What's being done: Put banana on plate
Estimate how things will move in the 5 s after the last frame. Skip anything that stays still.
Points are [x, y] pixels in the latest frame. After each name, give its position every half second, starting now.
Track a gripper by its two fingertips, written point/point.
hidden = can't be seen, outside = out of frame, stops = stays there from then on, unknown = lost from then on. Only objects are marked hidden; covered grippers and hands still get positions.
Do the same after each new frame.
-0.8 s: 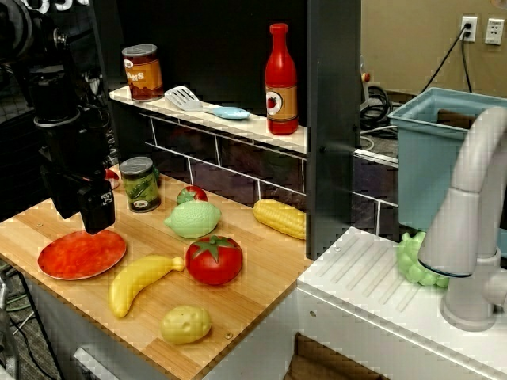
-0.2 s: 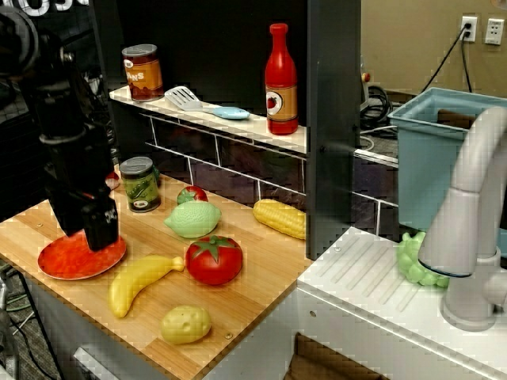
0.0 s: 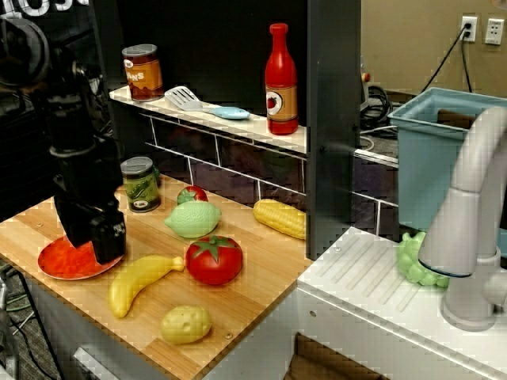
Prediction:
yellow banana: [139, 278] [138, 278] [132, 281] [125, 283] [119, 285] [106, 248] [103, 238] [97, 231] [91, 231] [85, 233] [84, 237]
black robot gripper: [79, 244]/[109, 261] [96, 263]/[127, 280] [95, 269]/[124, 285] [94, 276]/[121, 291] [93, 283]/[118, 297] [79, 246]/[105, 259] [76, 236]/[102, 247] [71, 229]/[97, 239] [65, 230]/[91, 239] [59, 233]/[85, 242] [58, 238]/[84, 246]

